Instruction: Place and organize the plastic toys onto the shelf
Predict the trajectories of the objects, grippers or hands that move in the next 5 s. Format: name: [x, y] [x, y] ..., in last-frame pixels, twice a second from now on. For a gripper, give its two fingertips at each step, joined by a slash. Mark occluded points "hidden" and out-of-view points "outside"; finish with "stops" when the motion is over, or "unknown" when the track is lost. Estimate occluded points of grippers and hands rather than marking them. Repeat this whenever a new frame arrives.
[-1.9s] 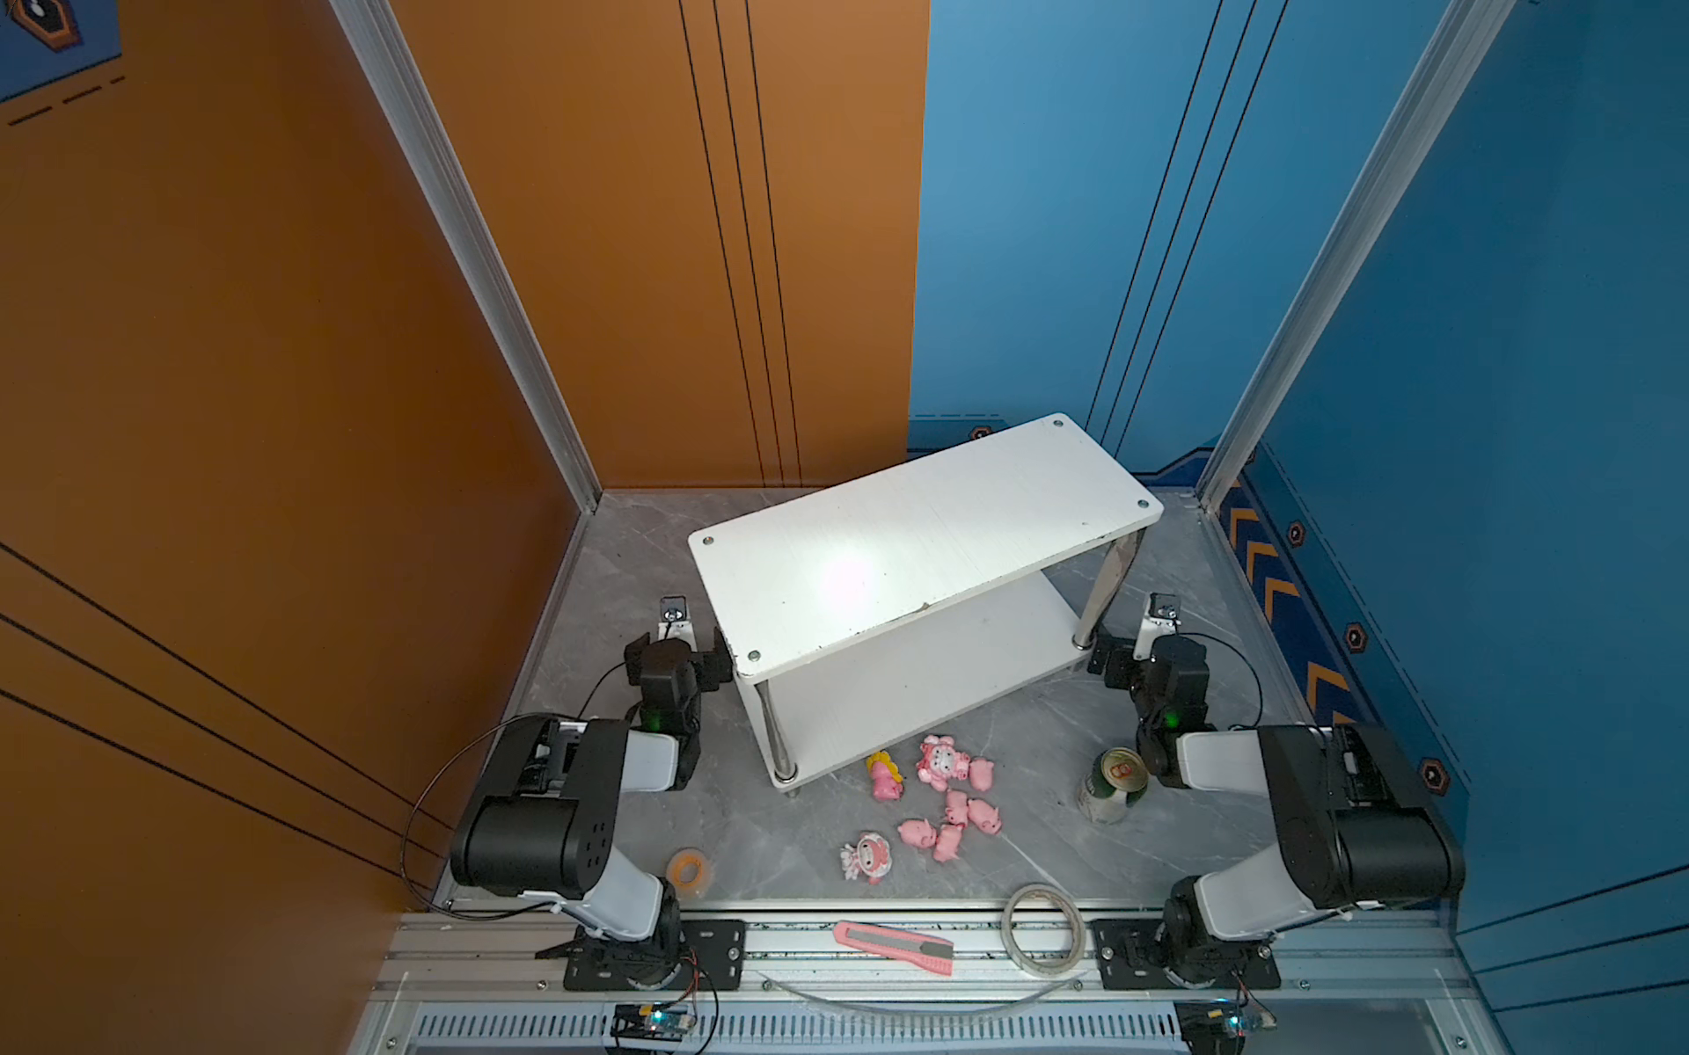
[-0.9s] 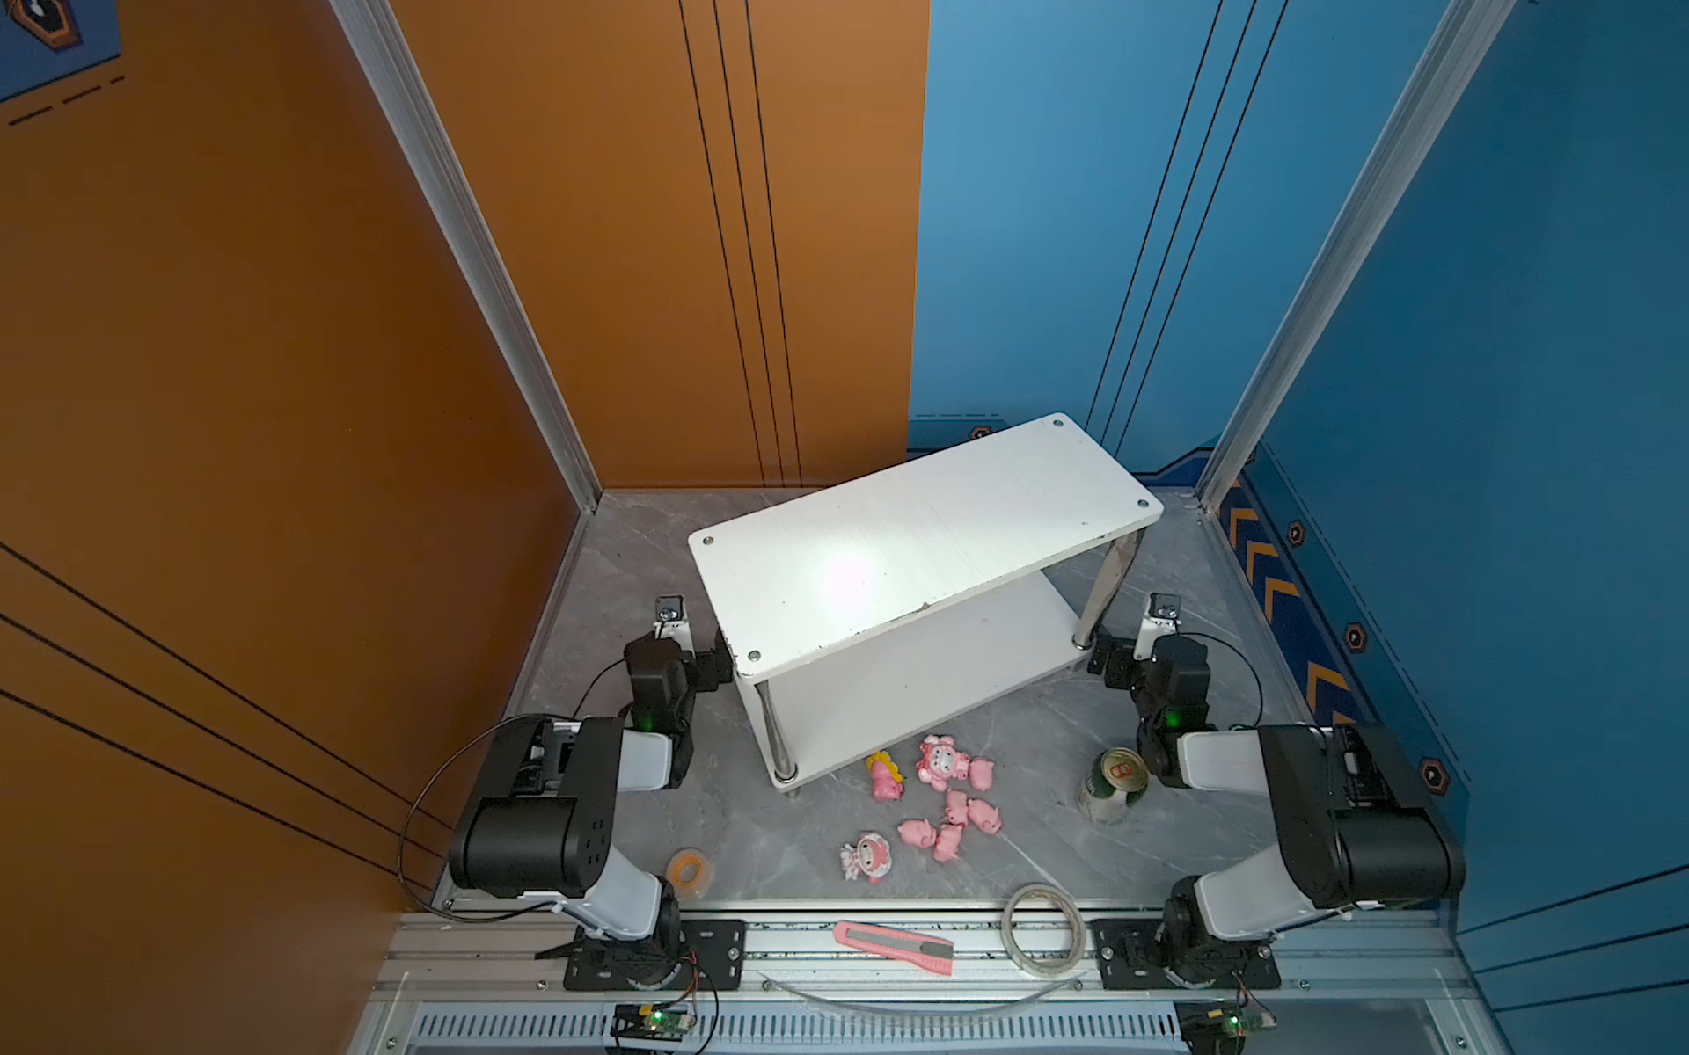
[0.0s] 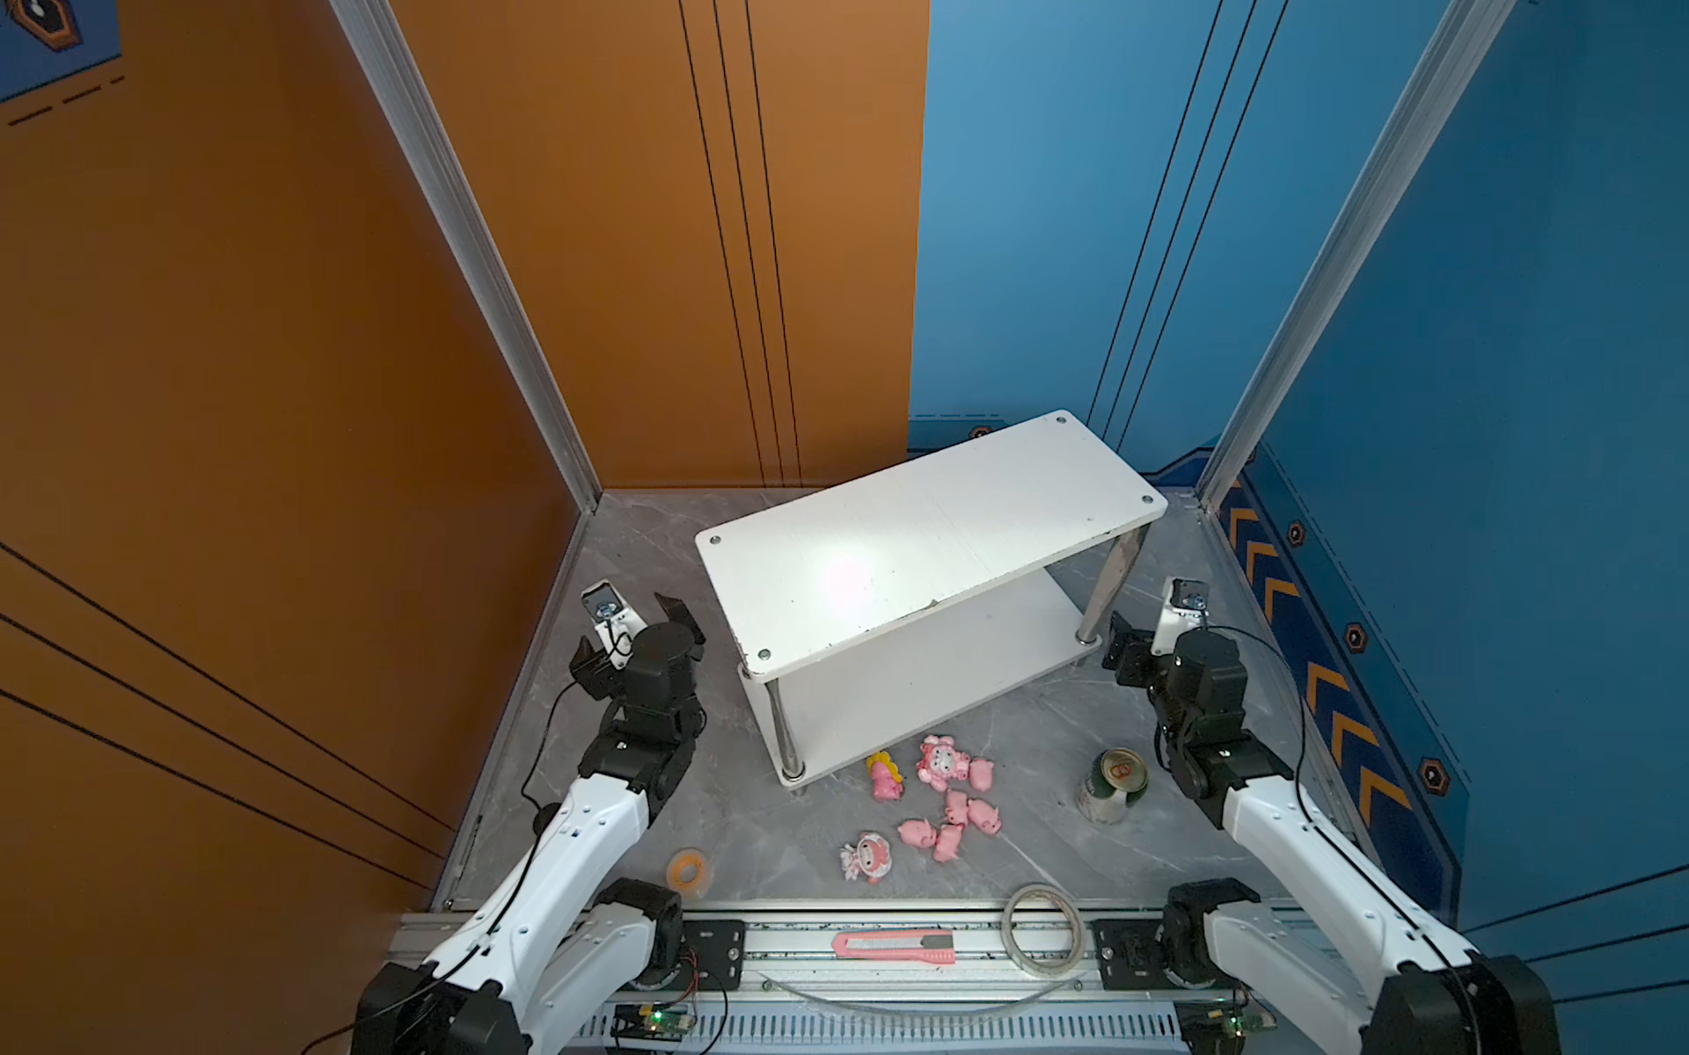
white two-tier shelf: [929, 588] [929, 588] [931, 586] [943, 595] [943, 595] [940, 570] [953, 522] [940, 498] [917, 513] stops
robot's left gripper: [589, 637]/[657, 598] [652, 670]/[718, 648] [713, 706]/[771, 701] [738, 727]/[812, 736] [730, 684]/[804, 690] [724, 620]/[789, 612] [748, 499]/[805, 492] [750, 468]/[802, 460] [711, 527]/[766, 512] [666, 550]/[725, 529] [662, 593]/[730, 576]
robot's right gripper: [1114, 616]/[1174, 623] [1093, 604]/[1139, 604] [1098, 569]/[1135, 567] [1098, 558]/[1119, 557] [1104, 557]/[1120, 556] [1101, 554]/[1121, 553] [1099, 541]/[1126, 541] [1079, 536]/[1105, 537] stops

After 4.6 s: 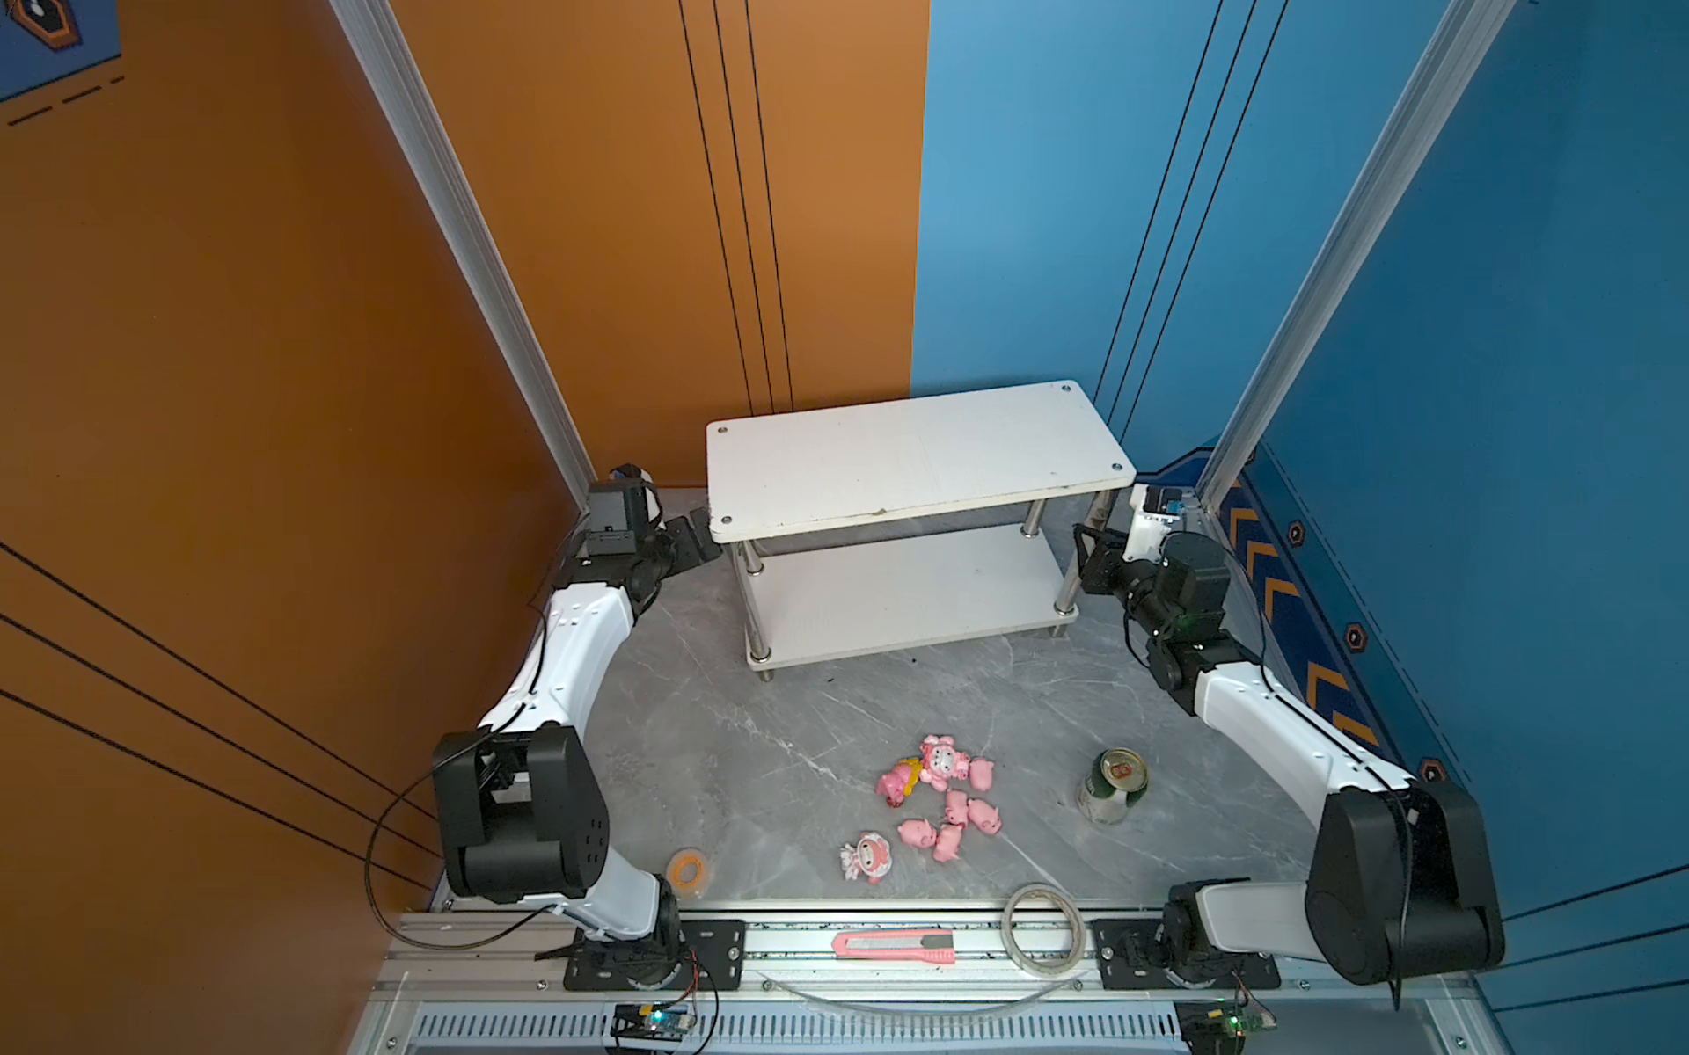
robot's left gripper: [656, 550]/[715, 528] [666, 605]/[735, 590] [743, 590]/[788, 586] [758, 547]/[803, 545] [758, 583]/[822, 585] [724, 648]/[785, 639] [745, 647]/[801, 639] [755, 648]/[807, 639] stops
robot's right gripper: [1077, 528]/[1097, 530] [1076, 528]/[1096, 531] [1070, 521]/[1089, 523] [1064, 515]/[1083, 517] [1071, 556]/[1096, 558] [964, 744]/[1023, 709] [921, 768]/[954, 726] [931, 788]/[960, 744] [916, 767]/[942, 726] [918, 770]/[950, 732] [930, 762]/[958, 737]

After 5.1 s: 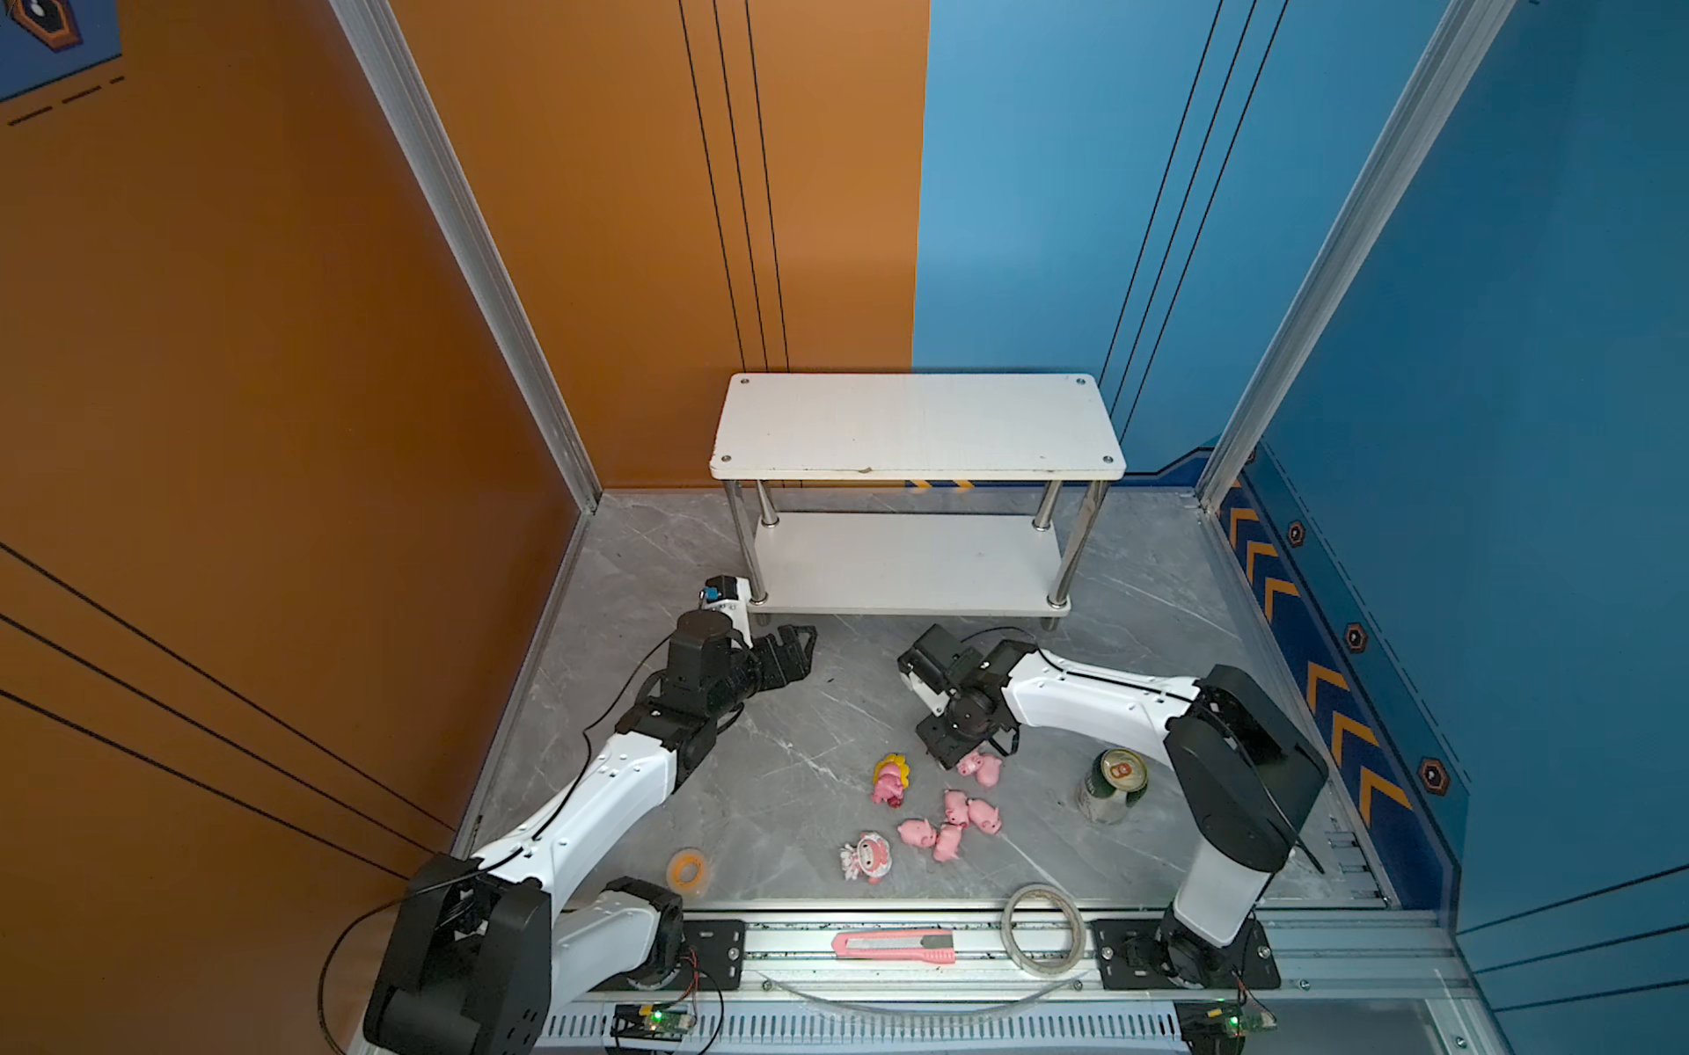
pink figurine with frilly head: [961, 752] [953, 649] [955, 640] [956, 631] [958, 622] [958, 636] [957, 637] [956, 640] hidden hidden hidden
robot's left gripper: [766, 642]/[814, 631] [814, 632]/[860, 634] [922, 641]/[957, 661] [951, 633]/[967, 645] [956, 638]/[968, 649] [956, 641]/[967, 660] [955, 645]/[966, 663] [955, 643]/[969, 665] [911, 627]/[953, 675] [873, 628]/[922, 670] [871, 631]/[920, 671]
robot's right gripper: [935, 750]/[963, 726] [934, 639]/[968, 627] [927, 607]/[955, 603] [933, 604]/[958, 603] [938, 610]/[976, 614] [944, 617]/[981, 632] [948, 623]/[972, 633] [947, 621]/[974, 631] [983, 606]/[1019, 615] [987, 578]/[1024, 584] [994, 559]/[1028, 569]

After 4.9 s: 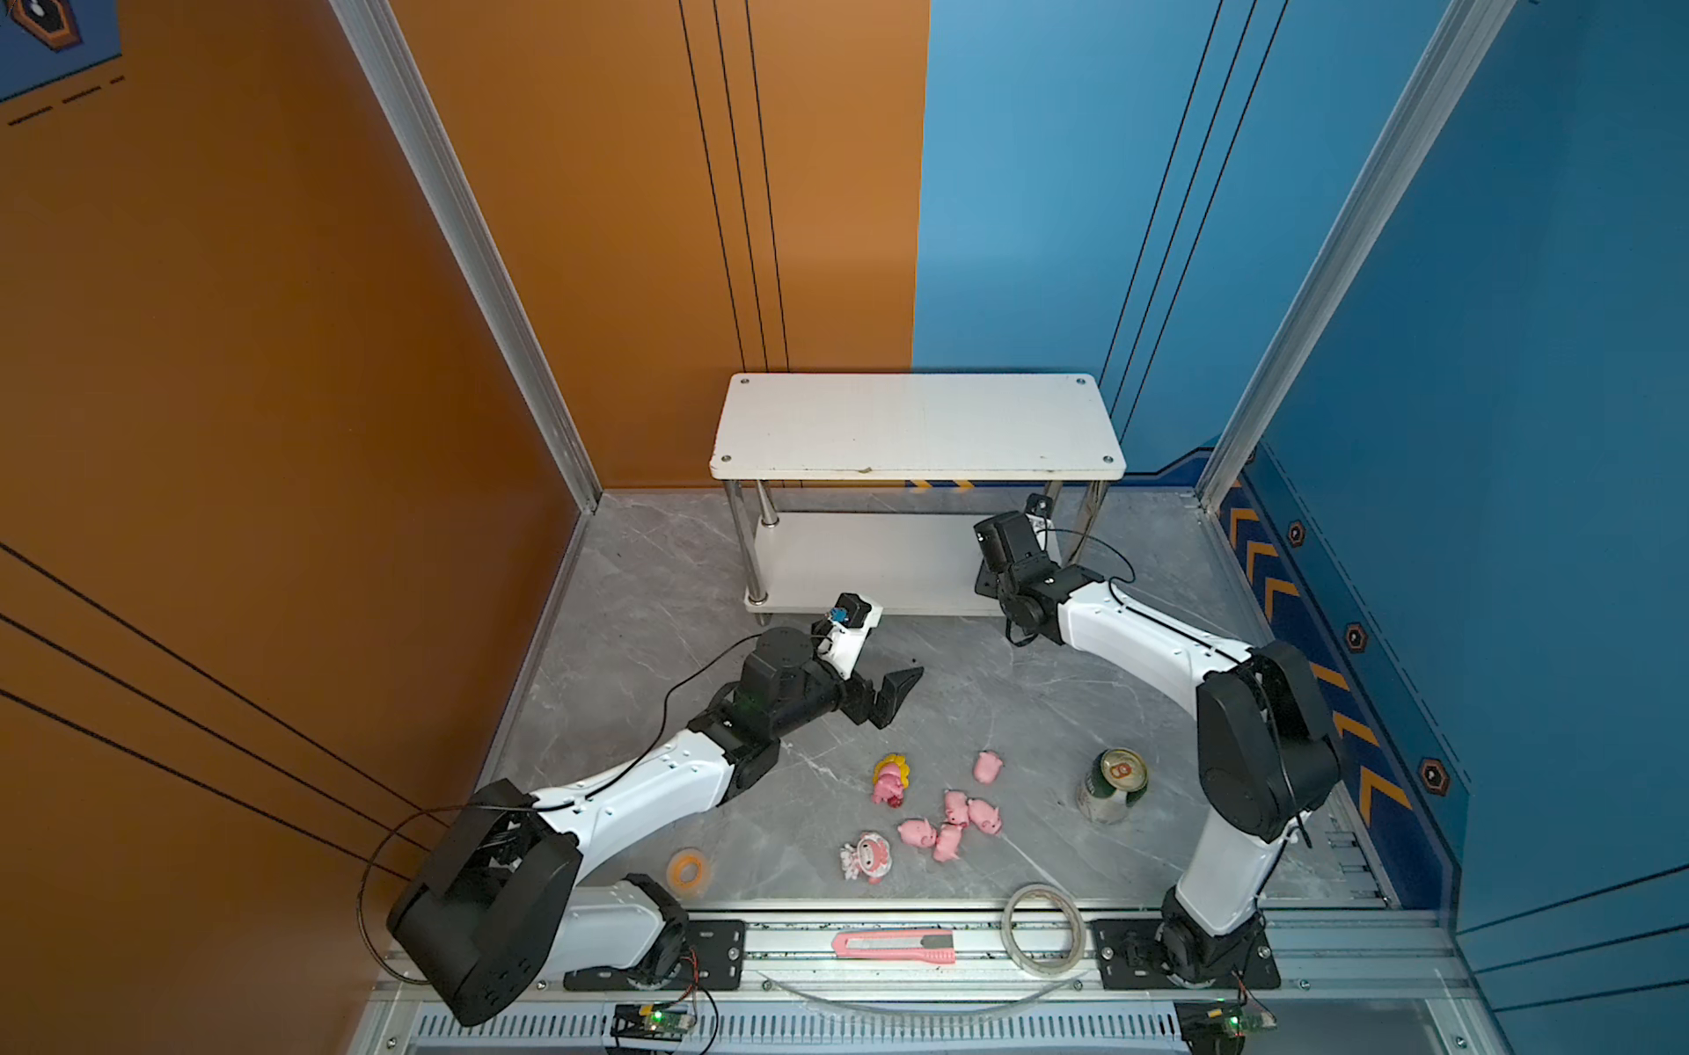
robot's left gripper: [871, 630]/[920, 670] [871, 632]/[920, 671] [874, 636]/[922, 674] [874, 637]/[922, 674] [874, 638]/[922, 675] [875, 638]/[922, 675] [876, 637]/[923, 674] [870, 632]/[919, 665] [846, 625]/[901, 650] [824, 624]/[880, 638] [822, 627]/[878, 639]
robot's right gripper: [995, 561]/[1030, 570] [984, 563]/[1017, 573] [982, 562]/[1015, 572] [979, 561]/[1014, 570] [974, 564]/[1016, 574] [971, 564]/[1018, 575] [966, 555]/[1017, 568] [954, 577]/[1007, 586] [977, 616]/[995, 618] [1001, 621]/[1003, 621] [994, 600]/[995, 600]

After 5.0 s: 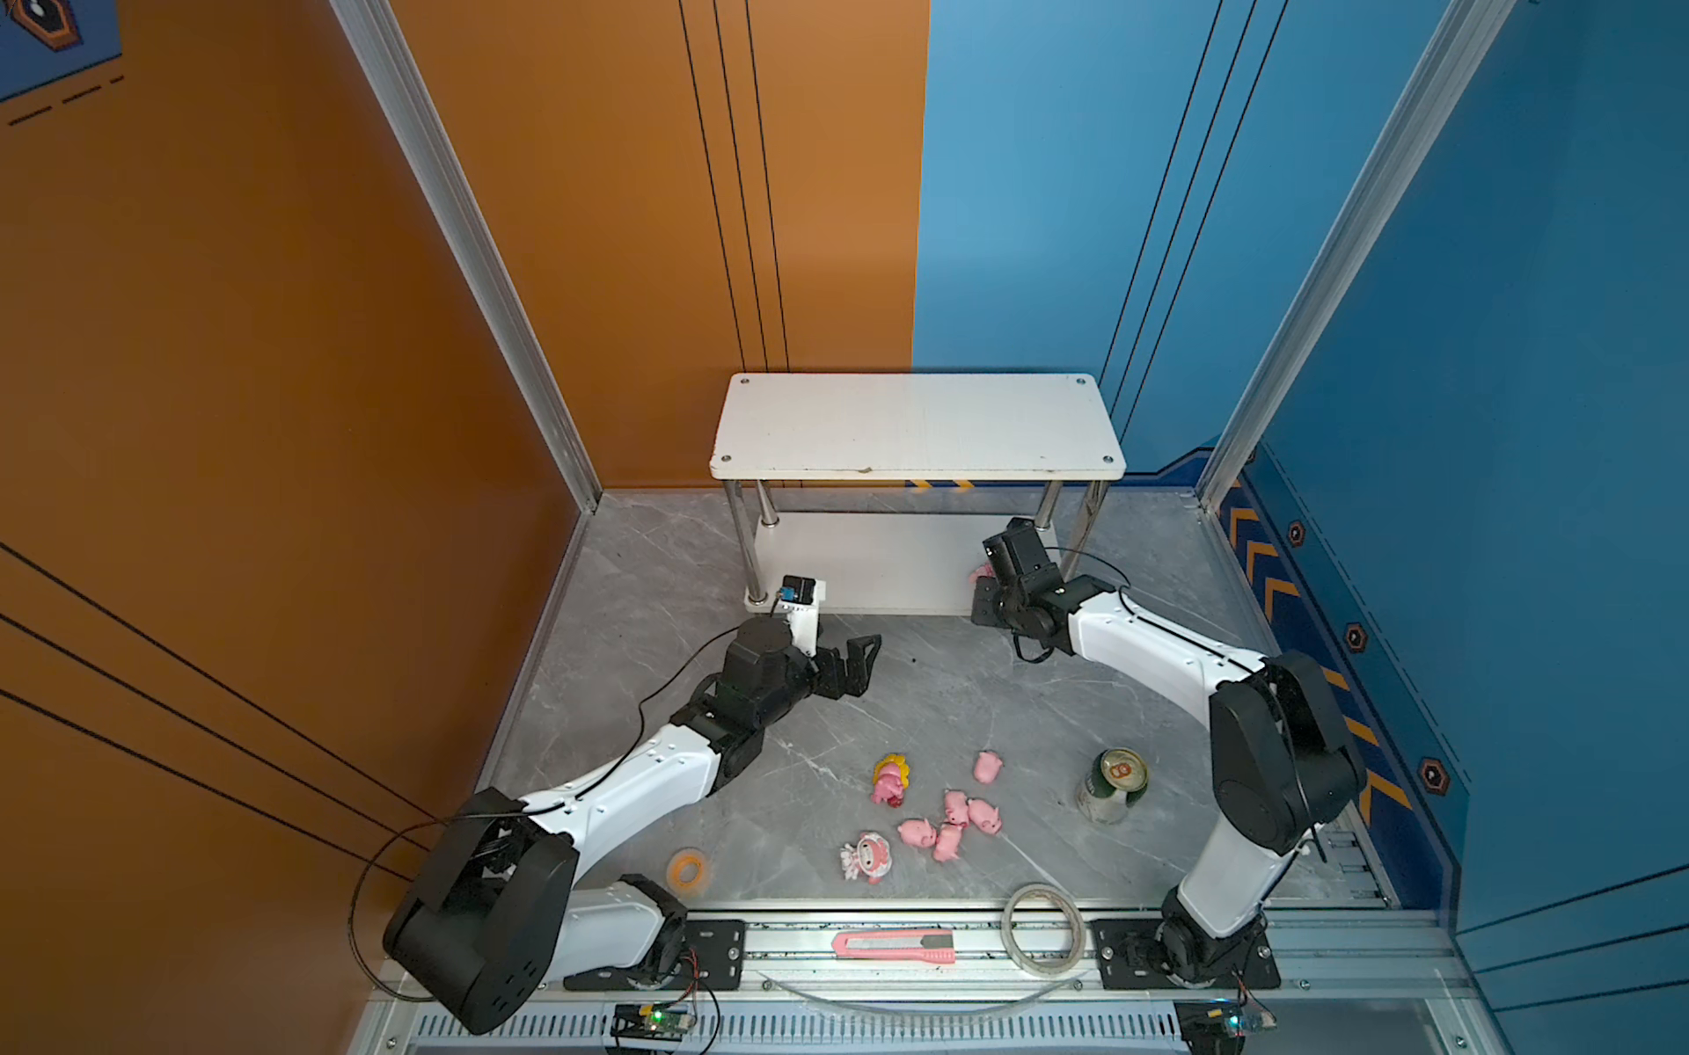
white and pink figurine: [866, 857] [866, 857] [866, 857] [866, 857] [866, 857] [866, 857] [866, 857] [865, 850] [854, 783] [868, 778] hidden
robot's left gripper: [822, 627]/[878, 640] [825, 629]/[880, 642] [825, 630]/[880, 642] [826, 630]/[881, 643] [819, 628]/[876, 641] [784, 676]/[839, 682] [766, 686]/[824, 688] [762, 691]/[821, 693] [780, 719]/[842, 730] [782, 776]/[843, 794] [721, 770]/[781, 761]
robot's right gripper: [993, 599]/[994, 600] [987, 591]/[989, 591] [985, 585]/[986, 586] [982, 588]/[983, 588] [963, 635]/[965, 635] [888, 796]/[899, 785] [877, 873]/[877, 872] [874, 870]/[875, 869] [880, 779]/[881, 779] [876, 764]/[906, 740] [832, 800]/[868, 743]

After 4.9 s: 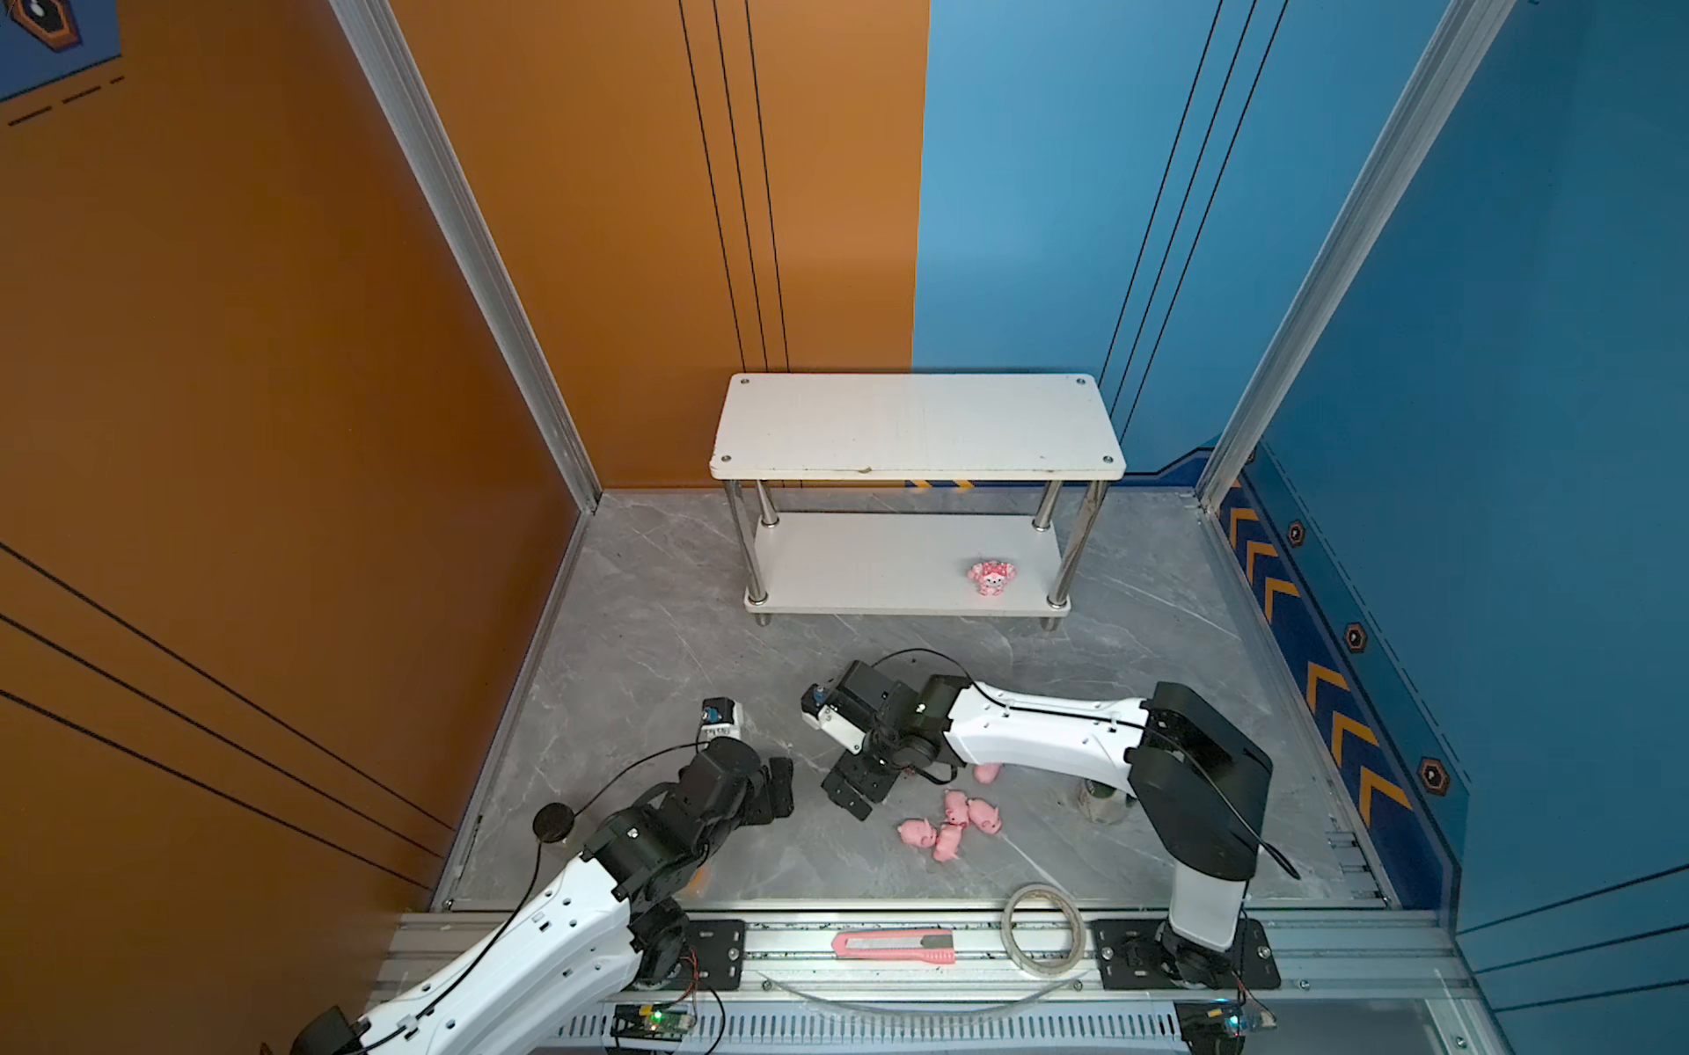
white and pink figurine: hidden hidden [884, 752] [879, 688] [879, 682] [885, 672] [895, 667] [906, 662] [917, 657] [929, 657] [932, 662]
robot's left gripper: [729, 770]/[790, 766] [722, 778]/[780, 766] [750, 761]/[807, 758] [825, 718]/[885, 744] [857, 677]/[906, 702] [871, 673]/[889, 682] [875, 660]/[890, 669] [901, 666]/[912, 677] [914, 666]/[922, 677] stops
robot's right gripper: [835, 799]/[873, 744] [846, 793]/[865, 757] [854, 751]/[871, 734] [851, 667]/[871, 668] [856, 661]/[874, 668] [858, 647]/[875, 656] [859, 638]/[892, 653] [860, 637]/[895, 645] [899, 638]/[924, 638] [902, 654]/[927, 650] [903, 669]/[924, 664]

